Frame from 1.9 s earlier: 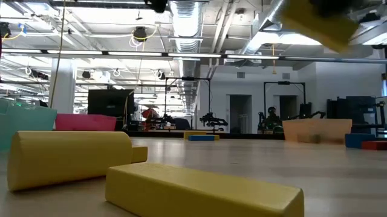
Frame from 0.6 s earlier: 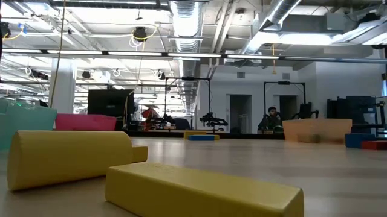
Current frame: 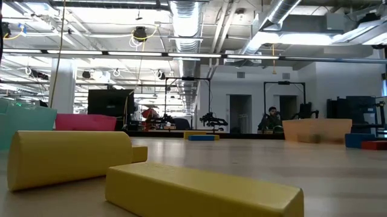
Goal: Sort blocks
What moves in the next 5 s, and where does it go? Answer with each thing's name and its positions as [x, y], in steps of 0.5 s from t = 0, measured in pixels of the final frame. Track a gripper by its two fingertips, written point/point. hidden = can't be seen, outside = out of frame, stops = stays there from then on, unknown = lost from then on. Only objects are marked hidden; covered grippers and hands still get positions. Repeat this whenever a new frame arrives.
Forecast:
flat yellow block: hidden [161, 19] [114, 36] [34, 65] [5, 68] [0, 83] hidden hidden hidden hidden hidden
robot's left gripper: outside outside [127, 43]/[124, 42] [48, 65]/[44, 63] [13, 69]/[8, 69] outside outside [0, 70]/outside outside outside outside
robot's right gripper: outside outside [261, 42]/[258, 47] [277, 56]/[271, 59] [280, 61]/[274, 64] [281, 60]/[275, 63] [279, 59]/[273, 62] [277, 58]/[272, 62] [274, 54]/[268, 59] [265, 48]/[259, 54] [264, 49]/[259, 54]

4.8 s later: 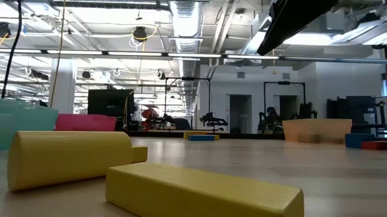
robot's right gripper: [265, 48]/[259, 54] [263, 48]/[258, 54] [258, 48]/[254, 54] outside/[215, 9] outside outside outside outside outside outside outside

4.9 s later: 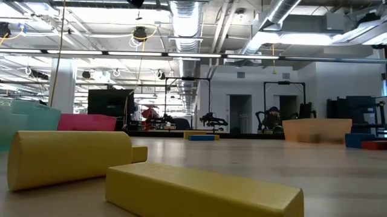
long blue block: hidden hidden [270, 77] [284, 86] [301, 97] [318, 108] [322, 124] [326, 136] [331, 139] stops
robot's left gripper: outside outside [107, 44]/[88, 33] [100, 58]/[78, 44] [80, 65]/[46, 50] [95, 108]/[67, 100] [93, 109]/[67, 99] [96, 109]/[73, 98] [92, 108]/[66, 97] [95, 95]/[70, 83] [98, 114]/[62, 93]
robot's right gripper: outside outside [256, 61]/[255, 60] [278, 71]/[278, 70] [291, 80]/[292, 79] [308, 102]/[309, 100] [313, 120]/[315, 118] [315, 127]/[319, 124] [313, 127]/[320, 122] [300, 103]/[308, 100] [292, 88]/[298, 89]

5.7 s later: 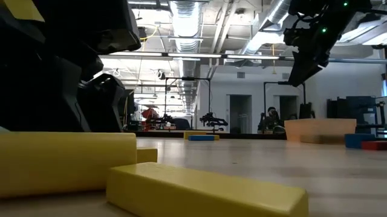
long red block: hidden hidden hidden hidden hidden hidden hidden [367, 111] [314, 73] [262, 36] [265, 41]
robot's left gripper: [122, 161]/[100, 178] [128, 152]/[110, 169] [137, 150]/[115, 167] [142, 151]/[119, 167] [152, 121]/[126, 128] [158, 117]/[136, 125] [166, 116]/[148, 123] [221, 78]/[216, 69] [241, 53]/[241, 33] [246, 40]/[247, 26] [247, 37]/[248, 25]
robot's right gripper: [288, 84]/[293, 86] [290, 80]/[293, 82] [308, 72]/[307, 78] [365, 81]/[361, 90] outside outside outside [371, 117]/[367, 118] [262, 42]/[259, 45] [250, 42]/[248, 45] [254, 47]/[253, 50]

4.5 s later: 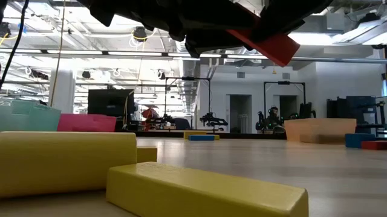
long red block: [262, 36] [265, 41] [268, 40] [233, 55] [146, 63] [105, 84] [90, 106] [90, 116] [97, 123] hidden hidden
flat red block: [376, 145] [376, 145] [376, 145] [376, 145] [376, 145] [376, 145] [376, 145] [376, 145] [376, 145] [376, 145] [351, 145]
robot's left gripper: [246, 40]/[247, 26] [247, 37]/[248, 25] [250, 27]/[250, 24] [221, 42]/[220, 41] [145, 54]/[145, 56] [104, 75]/[105, 76] [90, 100]/[91, 101] [91, 101]/[93, 103] [102, 100]/[106, 100] [111, 98]/[114, 98] [115, 98]/[116, 96]
robot's right gripper: [250, 42]/[248, 45] [254, 47]/[253, 50] [254, 46]/[251, 50] [295, 73]/[289, 78] [327, 75]/[320, 77] [375, 72]/[368, 73] outside outside [383, 121]/outside [355, 134]/[374, 129] [347, 144]/[368, 142]

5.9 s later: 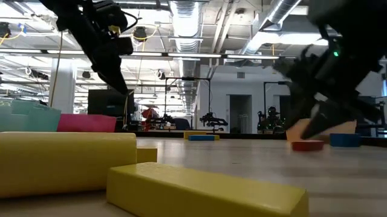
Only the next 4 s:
small yellow block: [136, 157] [136, 157] [136, 157] [136, 157] [136, 157] [136, 157] [136, 157] [136, 157] [122, 153]
flat red block: [307, 146] [299, 146] [296, 146] stops
robot's left gripper: [125, 92]/[125, 90] [128, 85]/[124, 80] [113, 63]/[97, 50] [102, 74]/[74, 56] [106, 118]/[74, 108] [106, 124]/[78, 118] [123, 142]/[98, 142] [117, 153]/[92, 159] [101, 143]/[90, 146]
robot's right gripper: [281, 128]/[299, 136] [272, 91]/[280, 104] [317, 40]/[302, 64] [318, 42]/[301, 64] [321, 45]/[301, 65] [318, 45]/[298, 64] [317, 41]/[298, 61] stops

